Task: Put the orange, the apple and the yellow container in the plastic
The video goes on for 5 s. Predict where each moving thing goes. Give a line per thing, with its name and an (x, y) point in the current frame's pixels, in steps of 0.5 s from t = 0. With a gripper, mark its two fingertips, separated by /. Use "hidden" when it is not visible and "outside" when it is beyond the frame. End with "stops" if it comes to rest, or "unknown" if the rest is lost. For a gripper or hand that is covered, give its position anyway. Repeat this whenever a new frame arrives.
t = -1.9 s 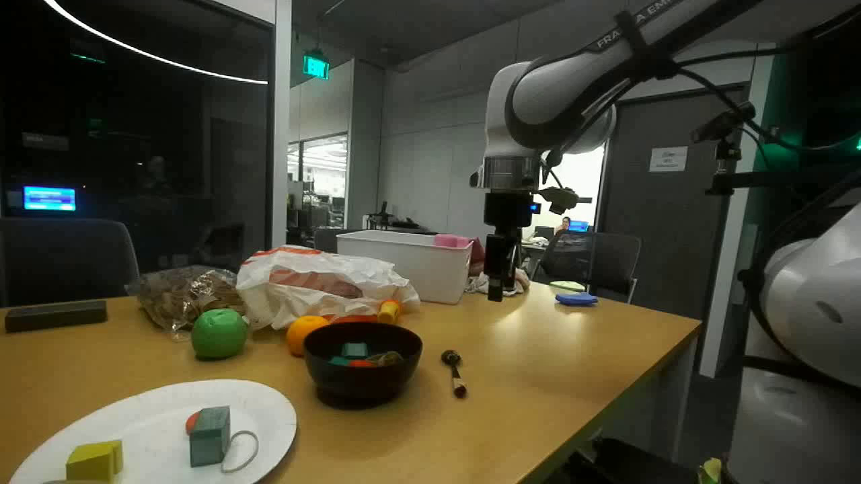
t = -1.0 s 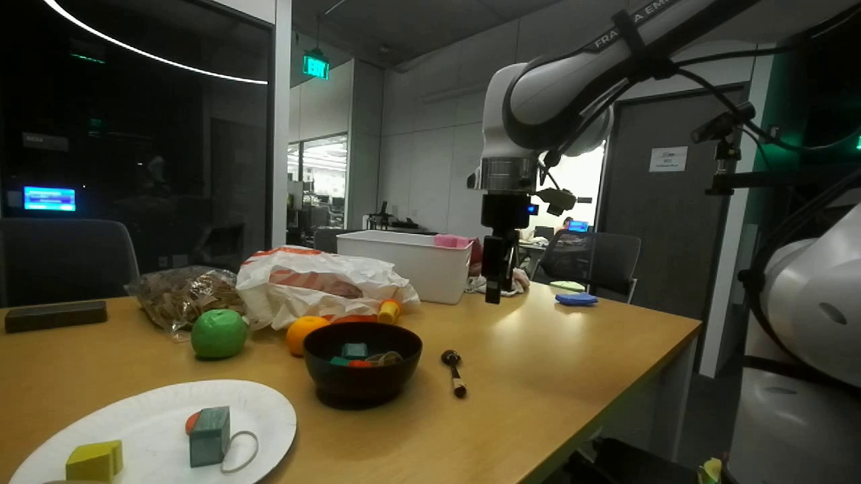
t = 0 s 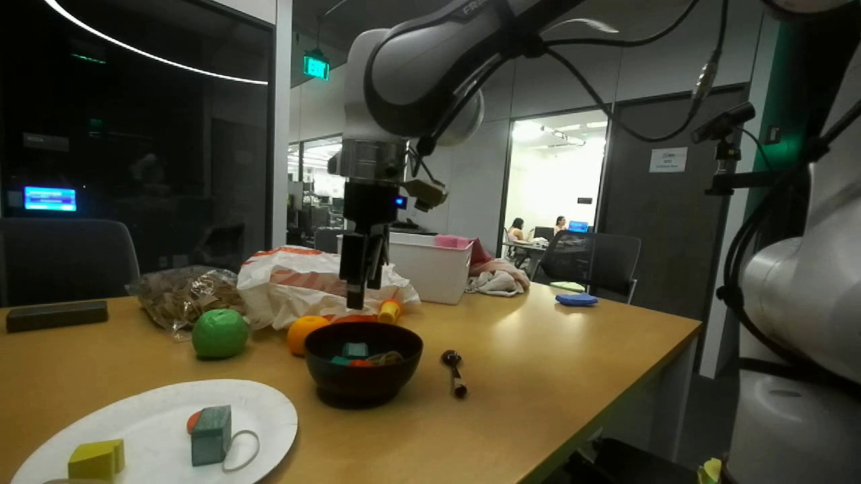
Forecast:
orange: (309, 336) (309, 336) (309, 336) (309, 336) (303, 336) (310, 346) (294, 300) (286, 258) (294, 252) (310, 275) (313, 284)
black bowl: (363, 362) (363, 362) (363, 362) (363, 362) (363, 362) (370, 363) (381, 367) stops
gripper: (375, 288)/(359, 307) (334, 287)/(308, 308) (339, 307)/(307, 327) (335, 327)/(302, 348) (324, 329)/(298, 347) (331, 335)/(308, 352) (312, 288)/(294, 306) (300, 244)/(292, 269) (308, 237)/(303, 265) (323, 268)/(319, 295) (321, 274)/(317, 301)

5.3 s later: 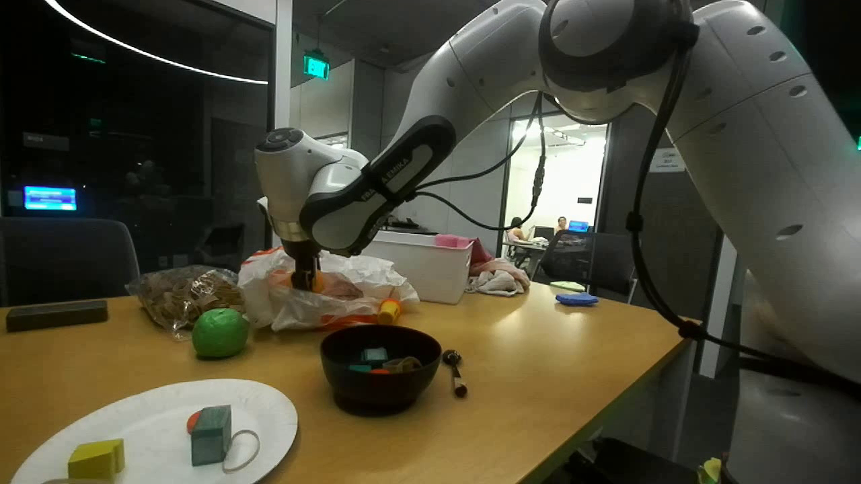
green apple: (221, 333) (221, 333) (221, 333) (221, 333) (221, 333) (221, 333) (224, 332) (241, 325) (232, 311) (253, 239) (279, 236)
gripper: (315, 270)/(310, 296) (316, 265)/(307, 295) (290, 256)/(280, 284) (252, 291)/(246, 316) (232, 304)/(239, 335) (231, 302)/(247, 335) (208, 310)/(223, 343) (230, 312)/(246, 337) (226, 302)/(239, 327) (230, 219)/(239, 244) (315, 228)/(320, 252)

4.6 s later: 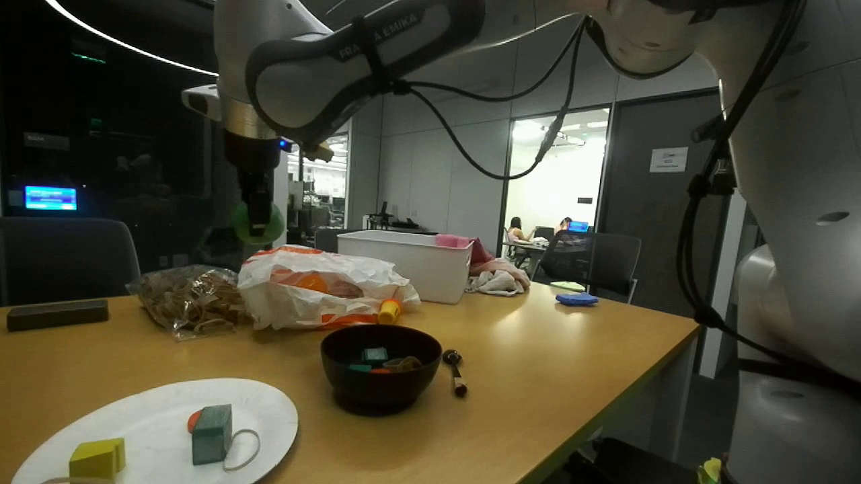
green apple: (258, 223) (284, 240) (310, 256) (334, 273) (337, 289) stops
gripper: (247, 209)/(256, 235) (323, 240)/(328, 264) (330, 270)/(335, 294) (327, 261)/(332, 286) (329, 261)/(327, 288) (344, 244)/(327, 267) (378, 263)/(350, 281) (382, 271)/(350, 288) (403, 275)/(369, 290) (418, 292)/(385, 308) (415, 307)/(382, 323)

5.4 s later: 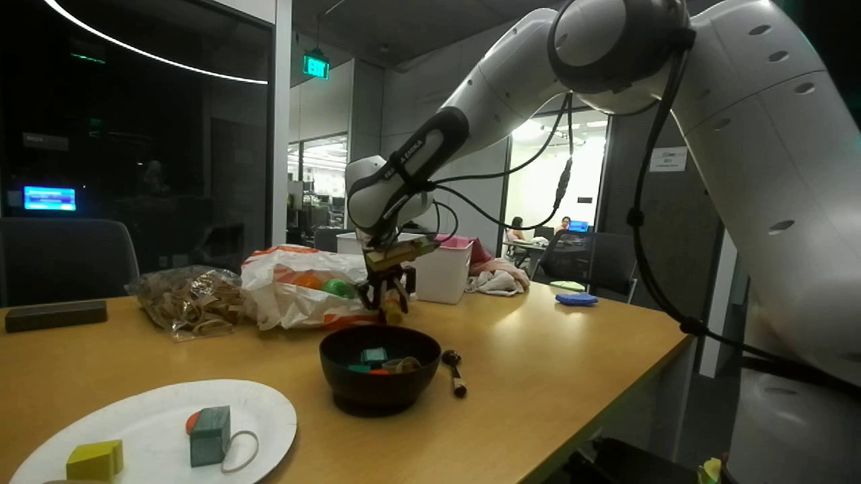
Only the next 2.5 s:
small yellow container: (391, 313) (375, 298) (359, 282) (344, 273) (332, 278) (319, 282)
gripper: (405, 311)/(385, 321) (409, 312)/(392, 321) (391, 287)/(375, 298) (340, 269)/(325, 282) (324, 288)/(314, 302) (329, 273)/(310, 299)

